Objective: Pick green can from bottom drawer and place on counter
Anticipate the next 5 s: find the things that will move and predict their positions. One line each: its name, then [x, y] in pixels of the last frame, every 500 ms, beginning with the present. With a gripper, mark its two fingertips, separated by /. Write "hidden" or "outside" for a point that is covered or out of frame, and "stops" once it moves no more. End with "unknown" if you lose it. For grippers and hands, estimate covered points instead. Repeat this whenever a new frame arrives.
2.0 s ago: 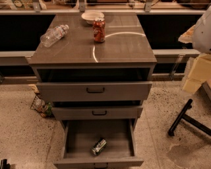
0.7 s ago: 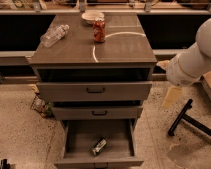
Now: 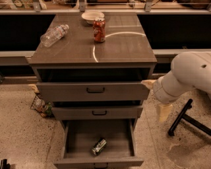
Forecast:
white gripper with yellow fingers: [141, 82]/[161, 122] [141, 85]/[160, 124] [134, 98]/[155, 135] [122, 112]/[146, 143] [113, 123]/[138, 148] [107, 129]/[133, 151] [107, 129]/[134, 151] [105, 133]/[130, 150] [102, 133]/[125, 150] [99, 133]/[121, 149] [96, 132]/[116, 148]

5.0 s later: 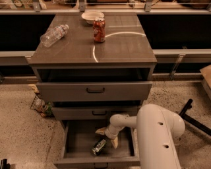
green can: [99, 147] [99, 147] [99, 147] [96, 147] [98, 148] [105, 145] [112, 142] [111, 141] [116, 139] [118, 132] [124, 122]
white gripper with yellow fingers: [96, 132]/[116, 148] [93, 132]/[110, 149] [90, 136]/[105, 151] [91, 144]/[100, 150] [93, 144]/[102, 150] [101, 140]/[108, 150] [109, 136]/[114, 149] [108, 134]/[112, 148] [115, 132]/[118, 147] [117, 125]/[118, 140] [125, 116]/[122, 130]

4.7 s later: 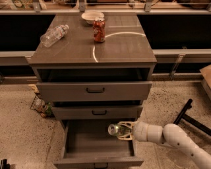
green can: [119, 130] [127, 118] [135, 104] [142, 92] [145, 87] [163, 65] [163, 49] [154, 37] [141, 35] [129, 37] [125, 37]
white gripper with yellow fingers: [118, 123]/[118, 138] [128, 112]/[124, 126] [139, 98]/[132, 112] [147, 85]/[138, 99] [151, 80]/[141, 94] [169, 60]/[159, 72] [170, 43]/[161, 55] [161, 31]/[152, 43] [147, 29]/[139, 40] [134, 30]/[126, 41] [130, 30]/[122, 41]

